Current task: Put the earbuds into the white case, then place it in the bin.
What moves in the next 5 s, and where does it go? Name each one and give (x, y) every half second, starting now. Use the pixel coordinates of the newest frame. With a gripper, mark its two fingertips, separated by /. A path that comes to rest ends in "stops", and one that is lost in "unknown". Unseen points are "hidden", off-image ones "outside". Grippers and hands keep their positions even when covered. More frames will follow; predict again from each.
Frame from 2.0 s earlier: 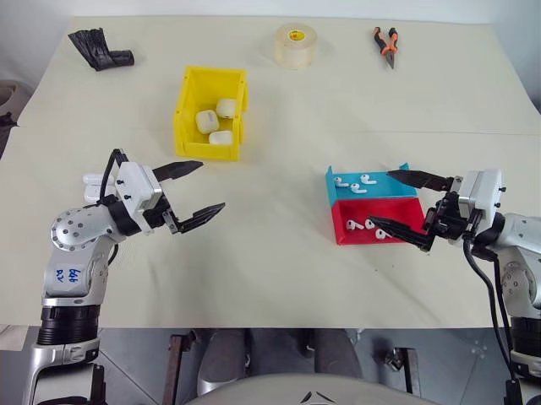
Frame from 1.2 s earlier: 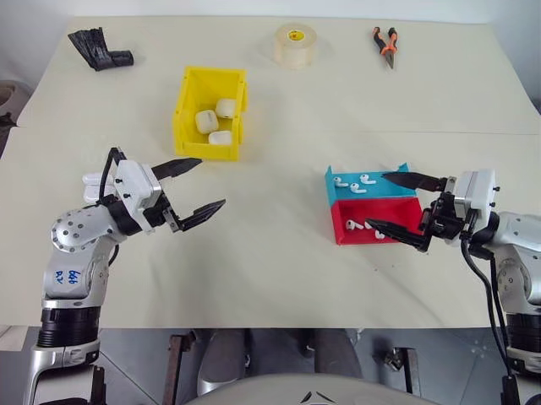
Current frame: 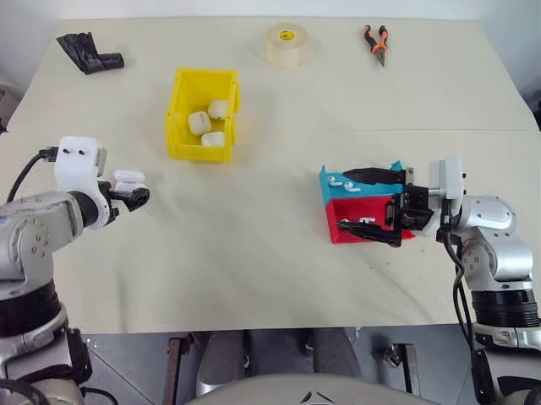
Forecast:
white earbud charging case: (132, 185) (132, 185) (132, 185) (132, 185) (131, 198) (128, 211) (132, 210) (143, 208) (162, 204) (221, 173) (288, 170)
left gripper: (103, 185)/(149, 192) (110, 185)/(150, 192) (115, 186)/(155, 192) (116, 189)/(150, 194) (115, 202)/(145, 211) (110, 216)/(144, 230) (116, 212)/(151, 227) (128, 209)/(157, 222) (150, 203)/(178, 218) (210, 172)/(240, 194) (277, 164)/(306, 192)
right gripper: (341, 174)/(336, 223) (339, 186)/(331, 235) (340, 190)/(331, 239) (340, 191)/(331, 240) (339, 189)/(331, 238) (339, 188)/(330, 237) (339, 188)/(330, 236) (339, 188)/(330, 235) (340, 187)/(331, 234) (355, 184)/(345, 233) (403, 185)/(385, 231)

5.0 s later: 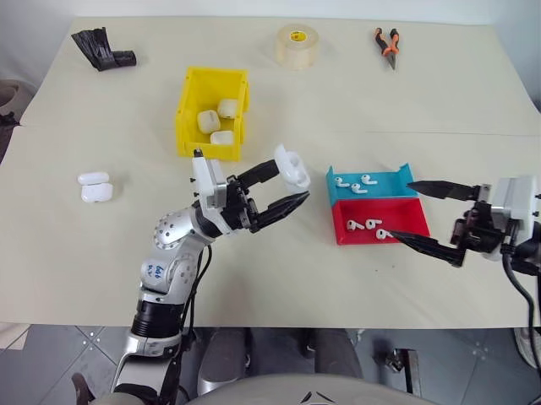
white earbud charging case: (292, 170) (313, 197) (319, 218) (326, 217) (328, 219) (329, 219) (329, 220) (326, 216) (325, 210) stops
white earbud: (385, 234) (385, 234) (385, 234) (385, 234) (385, 233) (387, 225) (390, 217) (367, 197) (338, 182) (336, 187) (334, 192)
left gripper: (281, 164)/(310, 192) (304, 186)/(327, 223) (312, 204)/(330, 243) (319, 203)/(337, 242) (320, 204)/(340, 244) (321, 205)/(339, 245) (322, 205)/(339, 247) (319, 204)/(336, 244) (317, 200)/(334, 239) (318, 198)/(335, 237) (319, 195)/(336, 234)
right gripper: (407, 185)/(388, 231) (422, 204)/(406, 248) (392, 215)/(380, 255) (387, 219)/(380, 250) (380, 221)/(374, 243) (382, 215)/(377, 233) (384, 209)/(380, 222) (365, 188)/(360, 201) (336, 172)/(329, 186) (338, 171)/(328, 195) (340, 168)/(327, 203)

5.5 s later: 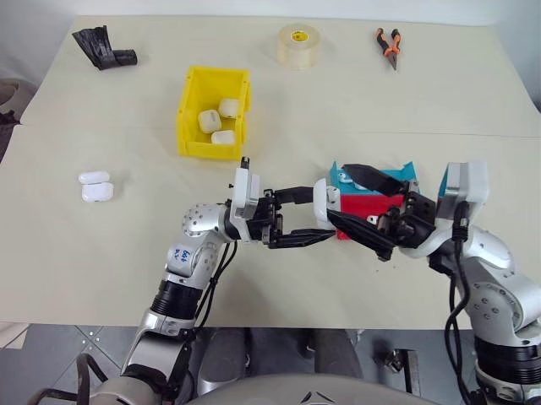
white earbud charging case: (326, 204) (308, 211) (317, 211) (316, 207) (315, 205) (315, 205) (315, 205) (315, 204) (314, 204) stops
white earbud: (332, 196) (311, 202) (320, 202) (319, 198) (318, 196) (318, 196) (318, 195) (318, 195) (318, 195) stops
white earbud: hidden (372, 176) (369, 176) (364, 174) (358, 173) (358, 173) (358, 173) (358, 173) (359, 172) (359, 167) (370, 149)
left gripper: (320, 193)/(336, 232) (300, 199)/(317, 236) (309, 199)/(326, 236) (308, 196)/(325, 232) (308, 195)/(325, 230) (308, 195)/(325, 229) (307, 195)/(325, 229) (307, 194)/(325, 229) (307, 194)/(325, 229) (306, 195)/(324, 229) (306, 189)/(324, 224)
right gripper: (342, 166)/(326, 211) (429, 189)/(410, 228) (392, 142)/(378, 176) (371, 156)/(366, 185) (358, 161)/(355, 181) (353, 159)/(350, 180) (354, 162)/(352, 179) (355, 164)/(354, 179) (356, 165)/(355, 177) (357, 161)/(355, 172) (370, 144)/(365, 156)

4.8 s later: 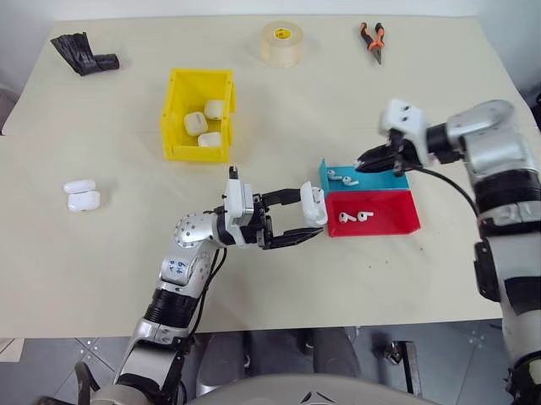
white earbud charging case: (314, 204) (317, 196) (321, 191) (322, 190) (320, 190) (309, 192) (302, 203) (312, 210) (308, 197) (251, 142) (218, 115)
white earbud: (317, 195) (322, 186) (326, 182) (327, 181) (325, 180) (315, 183) (309, 195) (317, 201) hidden hidden hidden
white earbud: (359, 164) (369, 144) (347, 167) (335, 182) (327, 192) (316, 199) (309, 212) (317, 217) hidden hidden hidden
left gripper: (306, 195)/(324, 229) (310, 186)/(328, 221) (314, 182)/(331, 218) (314, 182)/(331, 217) (313, 182)/(329, 217) (303, 182)/(316, 217) (299, 190)/(306, 224) (309, 195)/(314, 227) (303, 183)/(312, 216) (239, 136)/(264, 157) (203, 114)/(235, 133)
right gripper: (358, 159)/(355, 170) (370, 139)/(362, 151) (351, 163)/(341, 173) (338, 178)/(330, 189) (330, 184)/(323, 201) (347, 183)/(339, 208) (355, 189)/(349, 204) (315, 193)/(314, 198) (331, 192)/(329, 197) (373, 174)/(356, 201) (388, 166)/(362, 208)

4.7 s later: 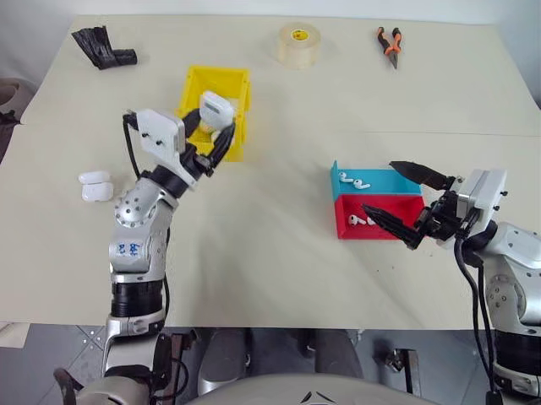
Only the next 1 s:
white earbud charging case: (216, 111) (219, 118) (221, 125)
left gripper: (200, 110)/(234, 123) (204, 118)/(236, 140) (208, 126)/(238, 157)

